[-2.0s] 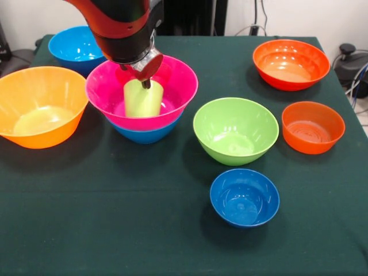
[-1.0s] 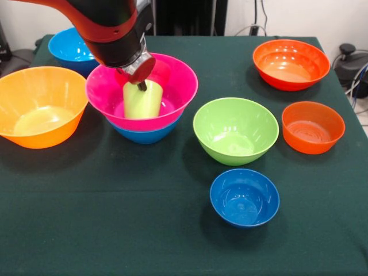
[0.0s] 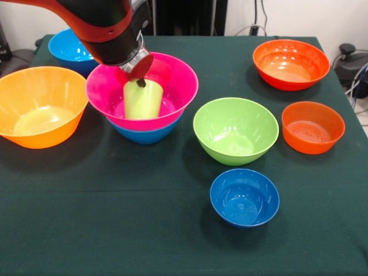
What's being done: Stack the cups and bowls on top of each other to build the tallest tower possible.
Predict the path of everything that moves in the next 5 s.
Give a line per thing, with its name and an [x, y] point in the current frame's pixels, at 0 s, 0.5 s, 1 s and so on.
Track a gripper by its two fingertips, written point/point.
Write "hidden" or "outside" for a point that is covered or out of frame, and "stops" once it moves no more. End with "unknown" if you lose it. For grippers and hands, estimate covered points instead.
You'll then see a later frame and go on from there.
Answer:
gripper: [140, 83]/[124, 70] [138, 70]/[122, 56] [135, 72]/[119, 58] [143, 96]/[127, 84] [149, 104]/[133, 92] [148, 102]/[132, 90] [144, 81]/[127, 69] [146, 81]/[129, 69] [153, 85]/[137, 74] [153, 69]/[137, 58] [154, 53]/[136, 42]

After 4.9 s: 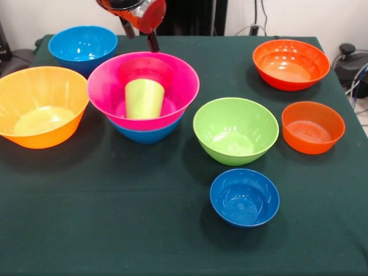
gripper: [153, 51]/[136, 40] [164, 86]/[147, 77] [161, 101]/[146, 94] [164, 96]/[148, 89] [163, 86]/[148, 79] [150, 67]/[136, 60] [138, 51]/[126, 42] [143, 46]/[132, 37] [153, 52]/[143, 44] [158, 54]/[147, 47] [157, 55]/[147, 47]

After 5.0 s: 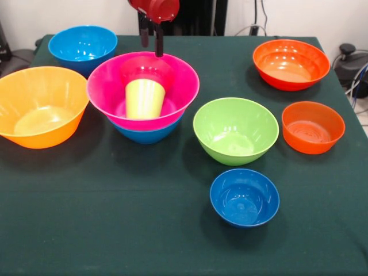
small crimson bowl: [147, 75] [146, 76] [145, 77] [143, 78] stops
gripper: [157, 55]/[147, 47] [156, 59]/[146, 51] [155, 60]/[145, 53] [153, 60]/[142, 53] [153, 51]/[142, 44] [157, 46]/[146, 39] [152, 50]/[142, 42] [148, 57]/[138, 49] [141, 61]/[131, 53] [141, 68]/[132, 61] [137, 69]/[129, 63]

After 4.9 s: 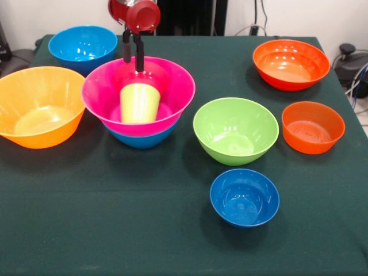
gripper: [137, 69]/[129, 62] [137, 70]/[128, 64] [140, 70]/[131, 64] [140, 70]/[130, 63] [139, 71]/[130, 64] [140, 71]/[130, 64] [141, 70]/[131, 62] [146, 68]/[136, 60] [147, 67]/[137, 59] [145, 72]/[135, 64] [145, 74]/[135, 65]

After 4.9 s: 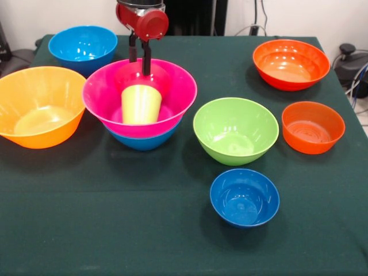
light green cup: [141, 106] [141, 106] [141, 109] [141, 113] [141, 112] [138, 111] [130, 110] [129, 113] [131, 115] [139, 113] [148, 110]
small crimson bowl: [143, 81] [143, 81] [145, 83] [150, 88] [149, 87] [140, 85] [116, 81] [94, 99] [75, 150] [68, 169] [66, 170]
gripper: [144, 73]/[134, 65] [145, 79]/[135, 71] [144, 89]/[135, 81] [151, 98]/[141, 93] [153, 105]/[142, 100] [145, 103]/[133, 97] [123, 97]/[110, 91] [88, 100]/[75, 94] [105, 135]/[94, 128] [158, 158]/[145, 151] [172, 154]/[158, 148]

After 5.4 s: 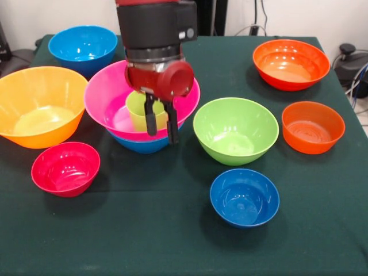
gripper: [171, 143]/[155, 136] [168, 106]/[149, 99] [143, 99]/[124, 92] [85, 59]/[70, 49] [69, 9]/outside outside [60, 34]/[41, 22] [56, 74]/[37, 63] [57, 95]/[39, 85] [80, 129]/[62, 120] [98, 149]/[80, 141]

